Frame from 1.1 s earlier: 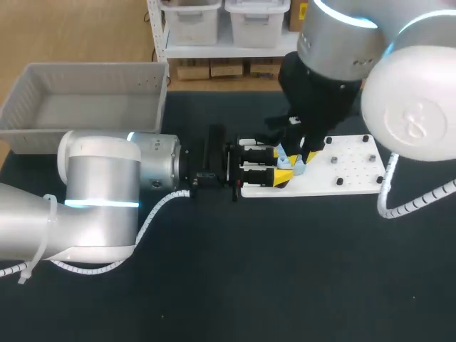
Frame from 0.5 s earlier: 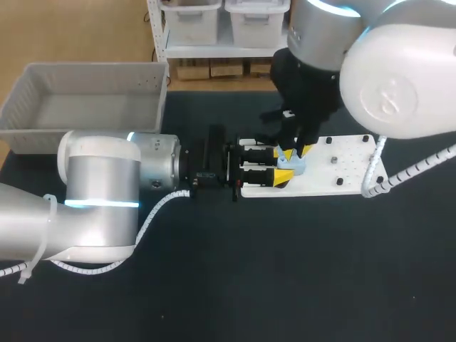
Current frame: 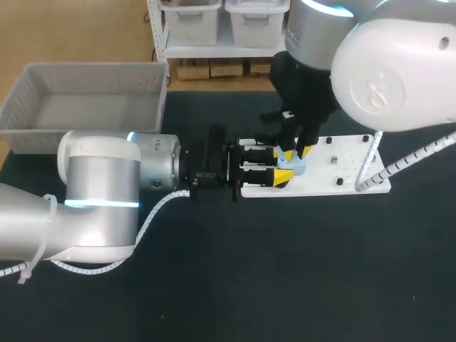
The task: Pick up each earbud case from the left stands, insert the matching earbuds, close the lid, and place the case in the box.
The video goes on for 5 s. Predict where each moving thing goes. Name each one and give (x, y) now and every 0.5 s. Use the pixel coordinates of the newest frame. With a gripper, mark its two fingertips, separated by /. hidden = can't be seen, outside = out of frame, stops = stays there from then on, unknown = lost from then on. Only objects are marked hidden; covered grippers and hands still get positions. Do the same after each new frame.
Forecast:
light blue earbud case: (291, 160) (291, 160) (291, 160) (291, 160) (291, 160) (291, 160) (291, 160) (291, 160) (288, 159) (284, 158) (225, 133)
robot's left gripper: (292, 161)/(292, 171) (292, 161)/(292, 171) (292, 161)/(292, 171) (292, 161)/(292, 172) (292, 161)/(292, 171) (292, 161)/(292, 171) (292, 161)/(292, 171) (292, 161)/(292, 171) (292, 161)/(292, 172) (290, 159)/(290, 169) (239, 137)/(240, 148)
robot's right gripper: (290, 158)/(299, 156) (289, 157)/(298, 155) (286, 159)/(295, 156) (285, 160)/(294, 157) (284, 161)/(293, 158) (272, 136)/(313, 135) (292, 119)/(335, 135) (297, 140)/(342, 152) (301, 151)/(347, 163) (299, 123)/(344, 135) (314, 132)/(357, 144)

